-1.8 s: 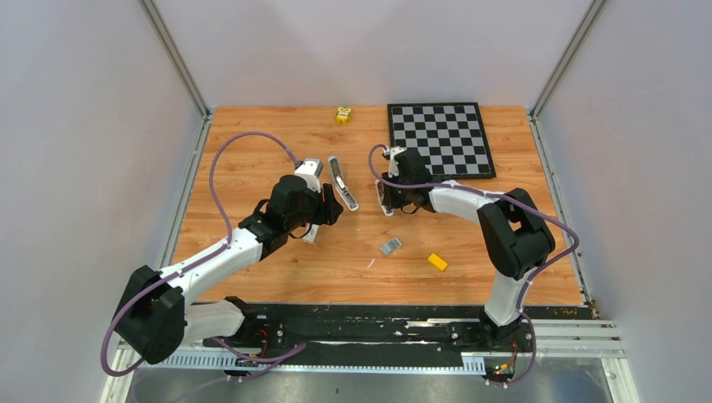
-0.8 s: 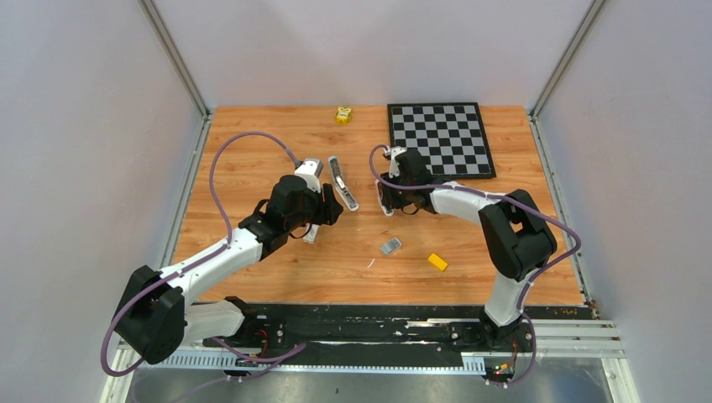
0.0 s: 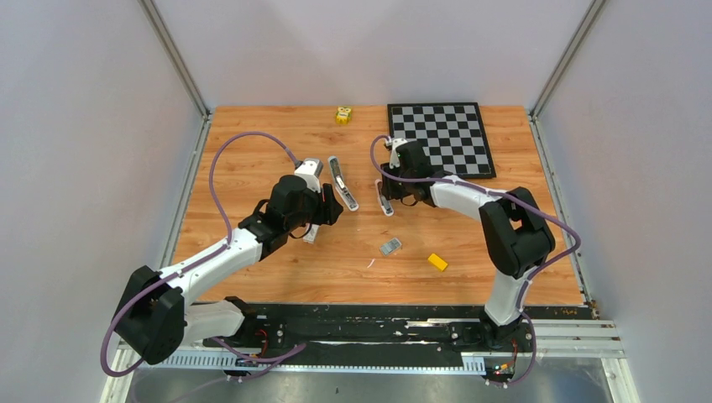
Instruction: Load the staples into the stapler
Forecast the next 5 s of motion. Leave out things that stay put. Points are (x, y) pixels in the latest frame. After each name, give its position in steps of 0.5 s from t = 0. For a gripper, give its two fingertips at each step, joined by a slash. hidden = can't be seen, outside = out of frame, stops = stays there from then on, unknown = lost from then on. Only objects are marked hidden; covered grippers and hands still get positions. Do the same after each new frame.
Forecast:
robot's left gripper: (326, 204)/(342, 207) (328, 204)/(343, 207) (327, 205)/(343, 207) (350, 190)/(364, 190) (365, 177)/(378, 176) (374, 180)/(384, 179) (379, 183)/(386, 183) (381, 187)/(388, 187) (383, 193)/(390, 194) (377, 194)/(385, 194) (375, 192)/(383, 193)
robot's right gripper: (383, 192)/(391, 190) (383, 195)/(390, 193) (385, 198)/(391, 196) (388, 195)/(394, 193) (389, 199)/(394, 198) (388, 200)/(393, 199) (388, 203)/(392, 202) (388, 204)/(392, 203) (389, 204)/(394, 203) (396, 201)/(404, 200) (393, 199)/(401, 198)

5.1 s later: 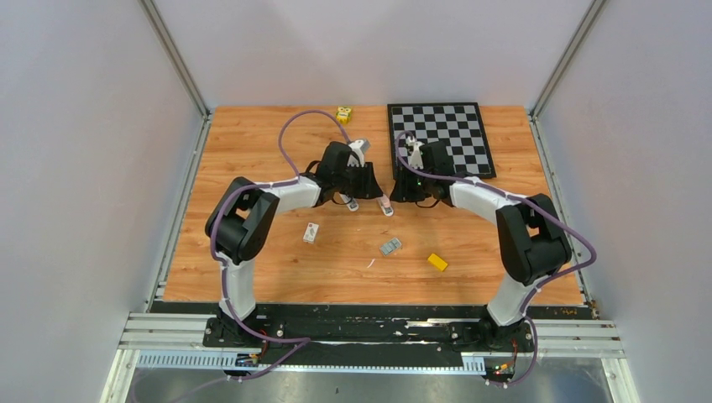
robot's left gripper: (375, 193)/(383, 194) (376, 197)/(384, 198) (378, 198)/(385, 199) (378, 198)/(385, 199) (380, 201)/(386, 203) (373, 197)/(383, 200) (363, 238)/(370, 240) (373, 240)/(378, 241) stops
robot's right gripper: (391, 198)/(399, 197) (389, 202)/(395, 202) (388, 202)/(395, 201) (386, 205)/(390, 204) (387, 207)/(391, 207) (389, 208)/(396, 207) (384, 233)/(390, 231) (384, 240)/(389, 238) stops

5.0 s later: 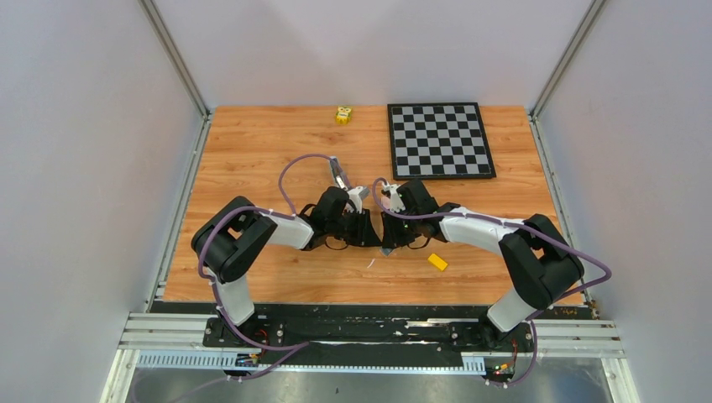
robot's left gripper: (377, 243)/(381, 243) (378, 242)/(382, 243) (377, 244)/(381, 245) (376, 252)/(378, 252) (381, 260)/(382, 260) (382, 254)/(383, 255) stops

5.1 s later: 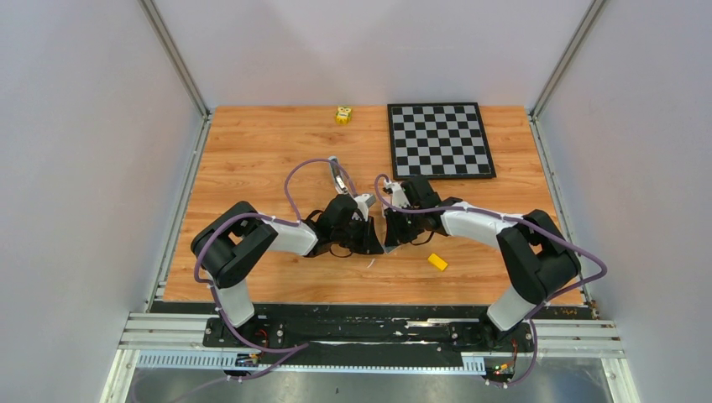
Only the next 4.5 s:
silver staple strip: (388, 247) (388, 247) (378, 223) (369, 205) stops
robot's left gripper: (381, 250)/(383, 250) (379, 249)/(381, 249) (361, 221)/(373, 224) (363, 209)/(368, 213) (370, 208)/(369, 208) stops
robot's right gripper: (386, 244)/(388, 243) (386, 244)/(386, 244) (379, 227)/(379, 227) (370, 203)/(370, 203) (367, 196)/(367, 196) (368, 197)/(368, 197) stops

